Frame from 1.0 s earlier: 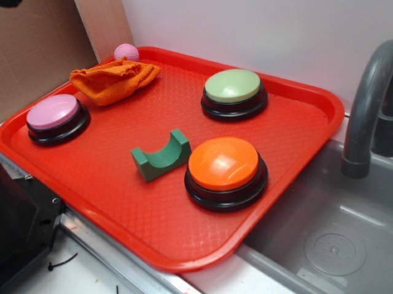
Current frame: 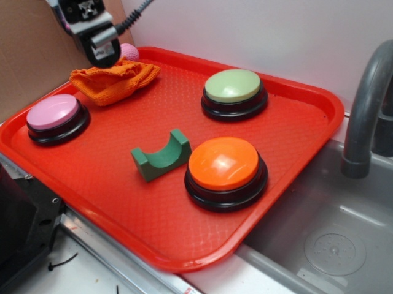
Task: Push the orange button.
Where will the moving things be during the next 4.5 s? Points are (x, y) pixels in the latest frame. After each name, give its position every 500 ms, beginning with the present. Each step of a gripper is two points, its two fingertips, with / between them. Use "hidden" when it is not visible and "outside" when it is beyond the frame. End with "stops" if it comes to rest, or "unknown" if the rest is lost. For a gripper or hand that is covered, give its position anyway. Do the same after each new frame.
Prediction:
orange button with black base: (225, 175) (225, 175) (225, 175) (225, 175) (225, 175) (220, 177) (204, 179) stops
robot's right gripper: (88, 33)/(111, 53) (142, 59)/(160, 84) (232, 91)/(239, 129) (259, 136)/(259, 177) (252, 149)/(250, 191) (255, 160)/(254, 199) (238, 126)/(236, 167) (218, 90)/(218, 131) (206, 61)/(206, 102) (184, 50)/(187, 86)

